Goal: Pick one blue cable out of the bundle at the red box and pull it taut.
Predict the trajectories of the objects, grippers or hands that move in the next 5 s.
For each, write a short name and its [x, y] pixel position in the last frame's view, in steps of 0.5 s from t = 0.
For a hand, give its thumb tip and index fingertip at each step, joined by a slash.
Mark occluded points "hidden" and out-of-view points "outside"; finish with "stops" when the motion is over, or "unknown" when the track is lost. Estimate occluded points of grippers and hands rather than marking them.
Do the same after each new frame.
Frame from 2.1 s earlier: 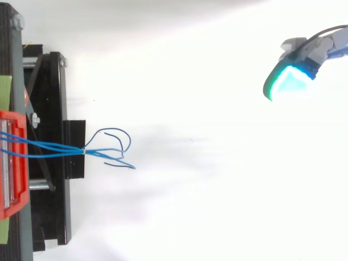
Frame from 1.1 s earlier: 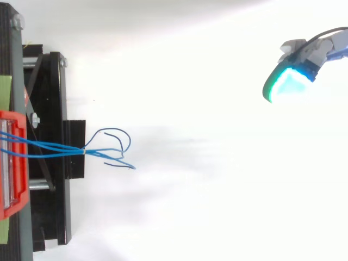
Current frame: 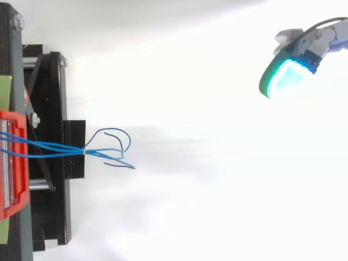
blue cable bundle: [73, 150] [73, 150] [73, 150] [73, 150] [73, 150] [73, 150] [73, 150] [73, 150] [72, 153] [70, 157] [72, 159]
robot hand: [347, 148]/[277, 98] [318, 145]/[240, 97] [268, 145]/[200, 95] [190, 170]/[140, 129] [158, 162]/[117, 131] [134, 160]/[98, 134] [128, 162]/[94, 133] [102, 167]/[72, 145] [99, 182]/[71, 156] [95, 196]/[69, 167] [90, 198]/[70, 173]

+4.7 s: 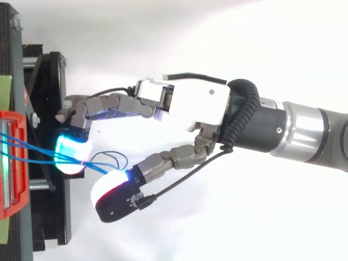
blue cable bundle: [70, 159] [74, 159] [76, 160] [77, 160] [78, 154] [79, 144] [86, 139] [90, 138] [90, 138] stops
robot hand: [94, 202]/[69, 172] [87, 196]/[71, 174] [83, 187]/[73, 176] [82, 183]/[74, 177] [85, 174]/[79, 171] [90, 161]/[86, 161] [95, 156]/[90, 155] [97, 156]/[92, 155] [97, 156]/[94, 156] [97, 156]/[96, 156] [101, 169]/[94, 158]

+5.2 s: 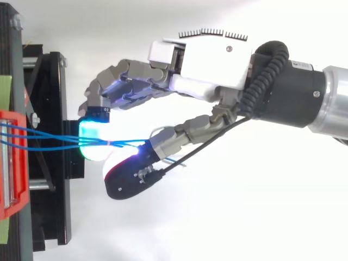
robot hand: [104, 177]/[94, 159] [91, 154]/[97, 157] [93, 159]/[98, 158] [99, 168]/[98, 158] [98, 168]/[98, 158] [95, 165]/[96, 158] [93, 163]/[95, 158] [108, 185]/[92, 158] [96, 173]/[91, 158] [90, 157]/[94, 157] [91, 153]/[95, 156]

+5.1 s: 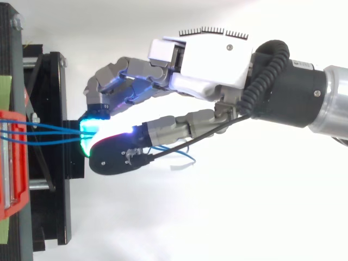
robot hand: [91, 152]/[95, 156] [91, 157]/[92, 158] [92, 162]/[92, 159] [92, 162]/[91, 159] [92, 163]/[91, 159] [93, 165]/[90, 159] [92, 166]/[90, 160] [89, 159]/[90, 160] [87, 154]/[89, 160] [86, 157]/[89, 160] [87, 158]/[89, 160]

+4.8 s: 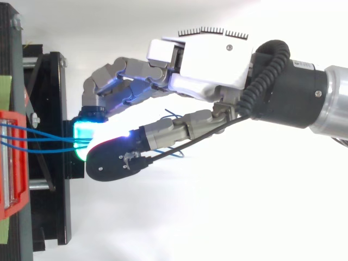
robot hand: [87, 158]/[89, 160] [87, 159]/[90, 159] [91, 164]/[90, 160] [103, 173]/[90, 161] [104, 185]/[87, 161] [92, 171]/[85, 161] [91, 169]/[86, 162] [92, 173]/[87, 162] [90, 169]/[87, 162] [88, 166]/[87, 162] [89, 169]/[86, 162]

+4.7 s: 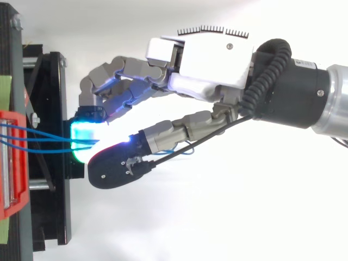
robot hand: [88, 166]/[87, 162] [90, 171]/[86, 162] [92, 176]/[84, 163] [92, 178]/[83, 164] [87, 167]/[82, 163] [93, 172]/[85, 162] [93, 170]/[87, 161] [91, 165]/[88, 161] [92, 166]/[90, 160] [99, 176]/[89, 161] [97, 174]/[87, 161]

